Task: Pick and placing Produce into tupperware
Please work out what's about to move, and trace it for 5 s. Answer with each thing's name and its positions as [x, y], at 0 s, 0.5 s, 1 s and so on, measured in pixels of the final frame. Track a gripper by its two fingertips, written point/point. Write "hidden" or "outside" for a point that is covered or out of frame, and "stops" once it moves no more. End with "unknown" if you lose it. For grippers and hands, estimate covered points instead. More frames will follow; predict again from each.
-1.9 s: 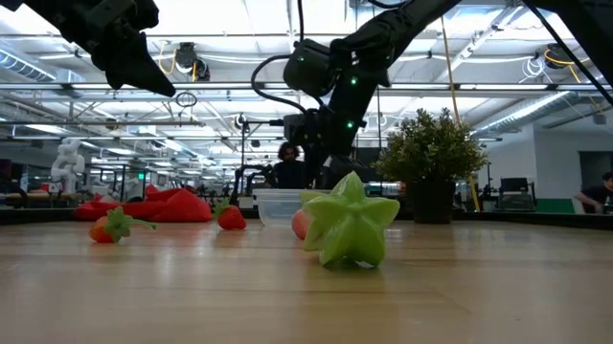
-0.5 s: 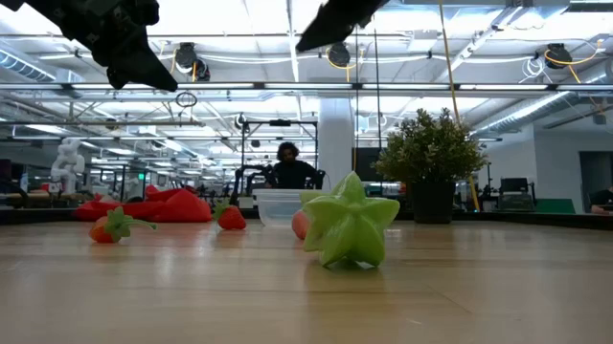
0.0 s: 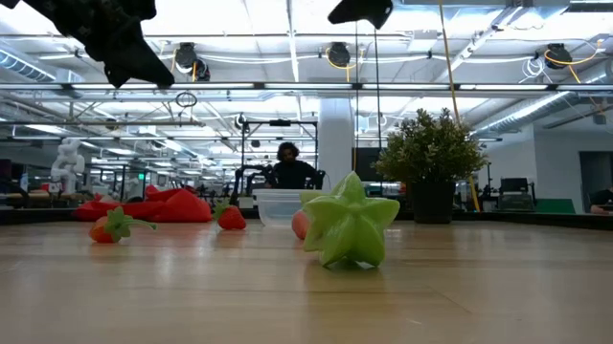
robot's left gripper: [174, 82]/[173, 80] [170, 84]/[170, 82] [155, 99]/[153, 98] [144, 110]/[142, 109] stops
robot's right gripper: outside/[331, 18] [339, 19]/[330, 82] [290, 96]/[306, 143] [279, 121]/[309, 158] [289, 133]/[321, 168] [290, 154]/[319, 188] [257, 90]/[281, 141] outside/[245, 48] [321, 141]/[344, 173] [289, 134]/[312, 165] [262, 126]/[285, 159]

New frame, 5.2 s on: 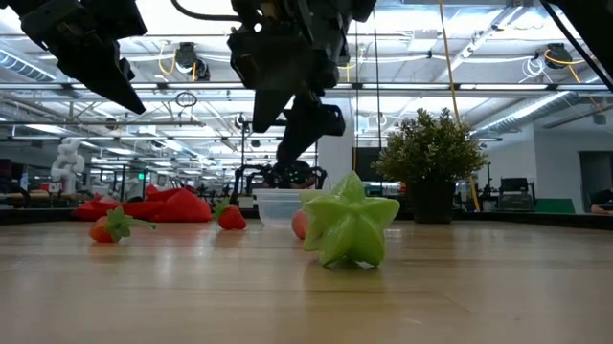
robot's right gripper: [262, 128]/[285, 160] [278, 140]/[300, 167] [291, 138]/[312, 167] [295, 150]/[314, 173] [301, 190]/[320, 207] [293, 192]/[313, 209] [301, 214]/[320, 228] [292, 217]/[312, 231] [307, 236]/[326, 246] [316, 239]/[334, 249] [322, 241]/[334, 249]

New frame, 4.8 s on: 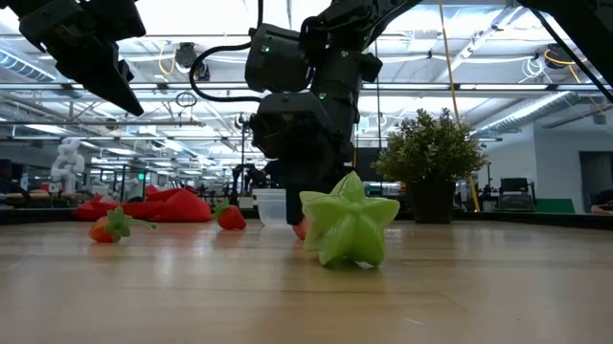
small pink peach: [306, 225] [311, 224] [307, 200] [294, 161] [295, 161] [300, 174] [304, 184] [302, 185] [295, 197] [282, 213] [277, 212]
robot's right gripper: [320, 240]/[335, 249] [324, 242]/[333, 248] [300, 198]/[308, 206] [281, 153]/[287, 158] [292, 165]/[297, 167] [290, 179]/[296, 181] [295, 197]/[300, 199] [292, 196]/[299, 199] [289, 195]/[295, 197] [282, 193]/[292, 196] [270, 86]/[279, 102]

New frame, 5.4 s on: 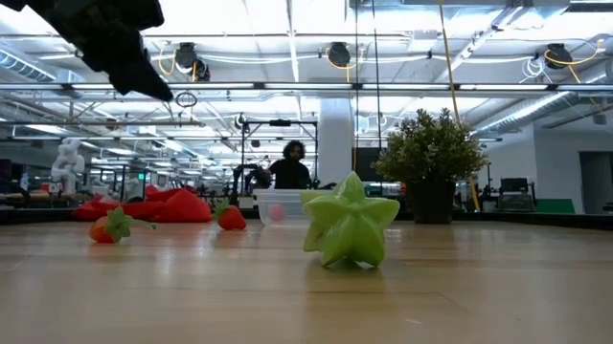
red strawberry: [229, 216] [229, 216] [229, 216] [229, 216] [227, 216] [225, 216] [222, 216] [218, 216] stops
robot's left gripper: [173, 99]/[172, 97] [197, 117]/[196, 110] [197, 151]/[203, 131] [214, 144]/[223, 136] [212, 174]/[221, 171] [225, 189]/[235, 188] [222, 204]/[231, 204] [218, 207]/[228, 207] [208, 207]/[219, 207] [210, 207]/[222, 207] [200, 215]/[211, 216]
robot's right gripper: outside outside outside outside outside/[378, 2] stops

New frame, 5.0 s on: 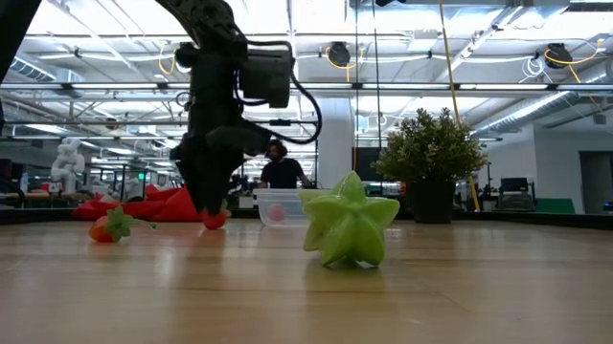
red strawberry: [215, 216] [215, 216] [215, 216] [215, 216] [214, 216] [217, 204] [223, 183] [229, 163] [247, 151] [272, 154] [285, 184]
robot's left gripper: [200, 215]/[211, 216] [204, 221]/[216, 222] [208, 221]/[221, 222] [209, 221]/[221, 222] [210, 222]/[219, 222] [211, 221]/[218, 222] [207, 216]/[215, 216] [215, 181]/[223, 180] [245, 151]/[253, 149] [271, 156]/[279, 153] [285, 190]/[294, 188]

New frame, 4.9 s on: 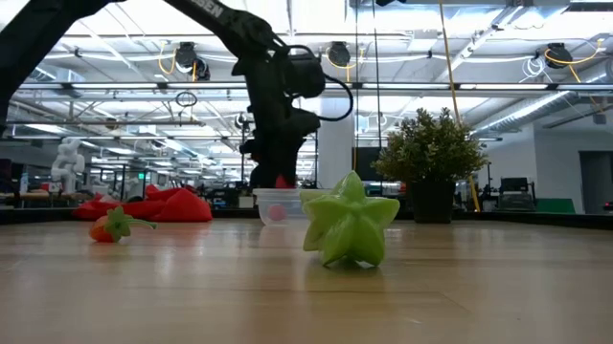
red strawberry: [284, 183] [288, 186] [289, 189] [296, 203] [300, 212] stops
robot's left gripper: [283, 188]/[291, 186] [289, 191]/[297, 189] [289, 194]/[298, 191] [296, 195]/[306, 190] [292, 196]/[307, 190] [256, 151]/[268, 143] [182, 97]/[194, 85] [102, 54]/[114, 29] outside outside outside
robot's right gripper: outside/[378, 2] outside/[378, 2] outside/[379, 3] outside/[379, 3] outside/[379, 3] outside/[379, 3] outside/[390, 8] outside outside stops

